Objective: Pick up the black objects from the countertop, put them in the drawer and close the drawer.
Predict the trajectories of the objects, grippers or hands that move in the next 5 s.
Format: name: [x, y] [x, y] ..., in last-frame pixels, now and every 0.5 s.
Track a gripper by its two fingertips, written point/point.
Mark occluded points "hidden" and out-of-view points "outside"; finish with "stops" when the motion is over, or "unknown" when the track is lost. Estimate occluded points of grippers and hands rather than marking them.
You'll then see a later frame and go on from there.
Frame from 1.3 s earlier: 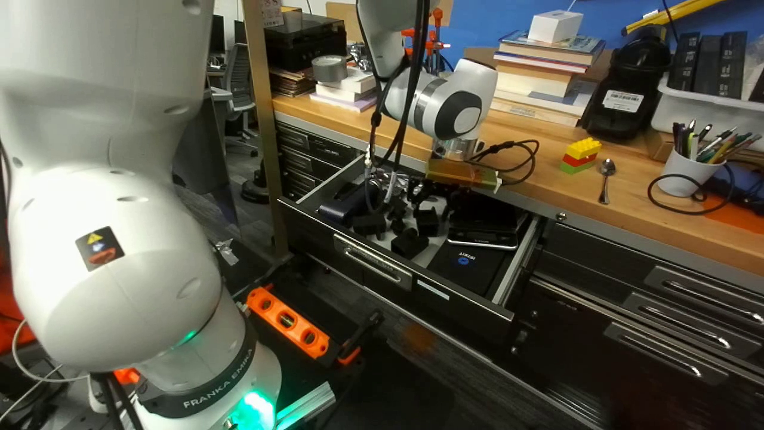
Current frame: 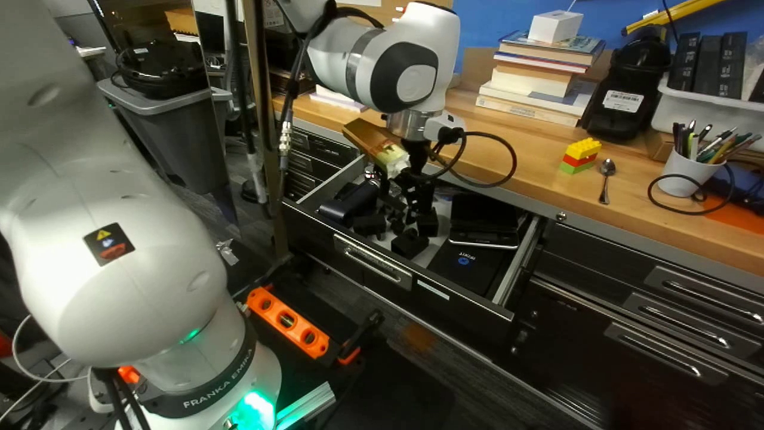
black drawer with silver handle: [409, 237] [409, 237] [409, 237] [409, 237] [409, 237] [415, 231] [421, 224] [429, 215] [434, 209] stops
gripper: [410, 222]/[384, 199] [392, 234]/[382, 205] [387, 234]/[393, 206] [380, 250]/[401, 228] [383, 265]/[408, 244] [405, 271]/[428, 245] [415, 265]/[433, 236] [434, 246]/[442, 215] [444, 230]/[446, 200] [444, 213]/[442, 185] [405, 224]/[408, 200]

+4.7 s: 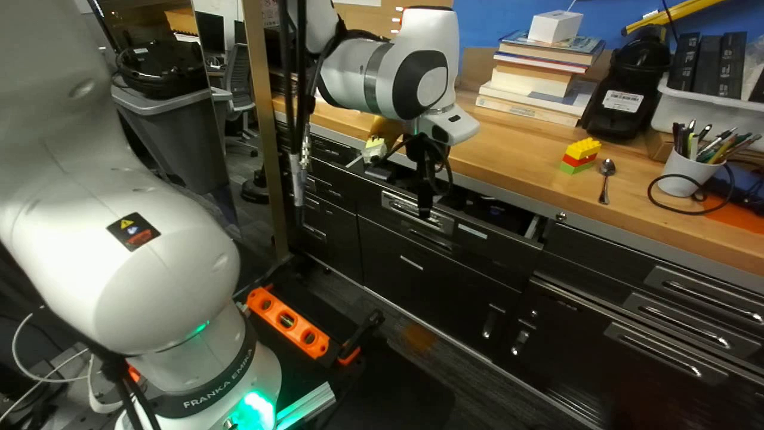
gripper: [427, 216]/[426, 191] [395, 239]/[401, 215] [397, 270]/[406, 244] [423, 277]/[430, 251] [443, 271]/[447, 246] [454, 256]/[457, 231] [442, 250]/[440, 225] [403, 235]/[396, 209] [377, 218]/[358, 190] [357, 176]/[322, 150] [334, 112]/[283, 90]

